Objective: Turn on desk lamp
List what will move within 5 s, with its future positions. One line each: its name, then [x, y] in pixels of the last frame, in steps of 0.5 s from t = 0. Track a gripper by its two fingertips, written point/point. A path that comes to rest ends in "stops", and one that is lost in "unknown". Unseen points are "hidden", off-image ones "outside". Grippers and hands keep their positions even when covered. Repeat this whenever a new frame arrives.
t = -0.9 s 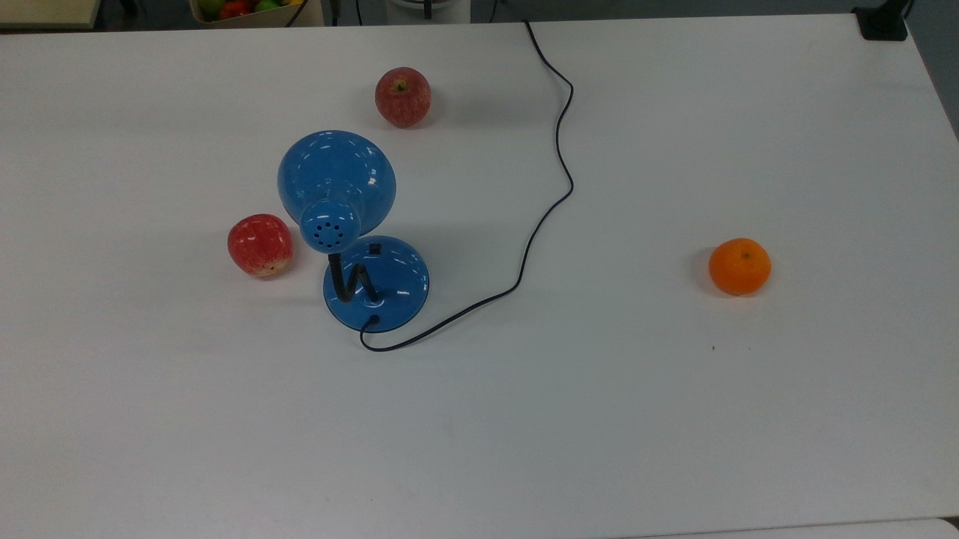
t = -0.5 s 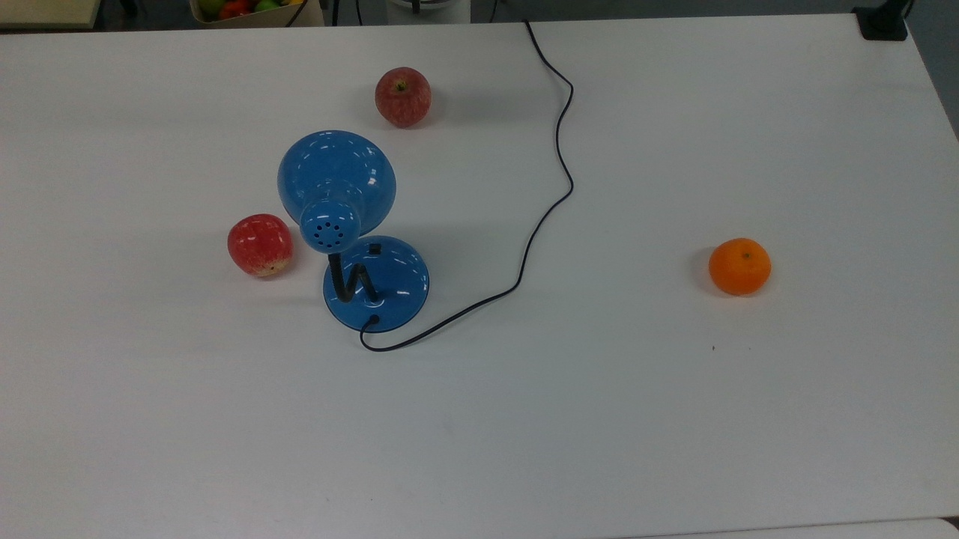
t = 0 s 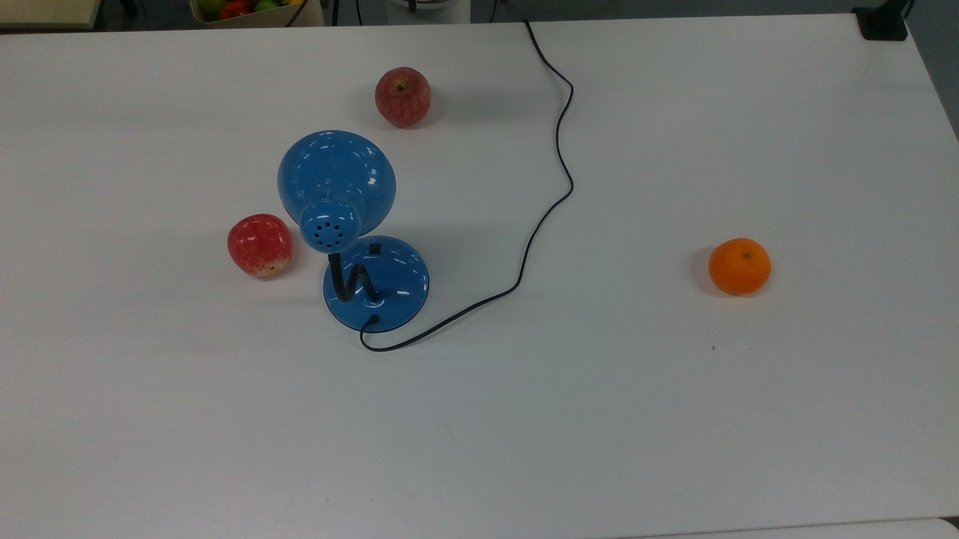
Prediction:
gripper: [324, 10]/[403, 12] [356, 22]/[374, 22] [357, 55]/[357, 55] [345, 131]/[345, 131] [354, 185]/[354, 185] [358, 229]/[359, 229] [367, 245]/[368, 245] [372, 251]/[373, 250] [375, 251]/[376, 251] stops

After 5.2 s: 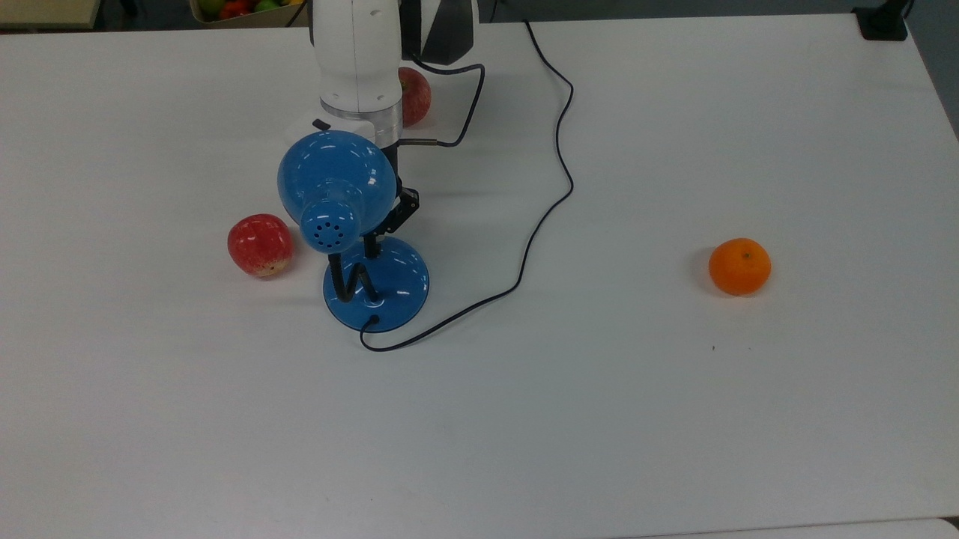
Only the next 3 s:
gripper: [380, 255]/[380, 255] [380, 257]/[380, 257] [380, 257]/[380, 257] [374, 219]/[375, 219] [380, 136]/[380, 136] [365, 58]/[370, 58] [320, 30]/[388, 33]

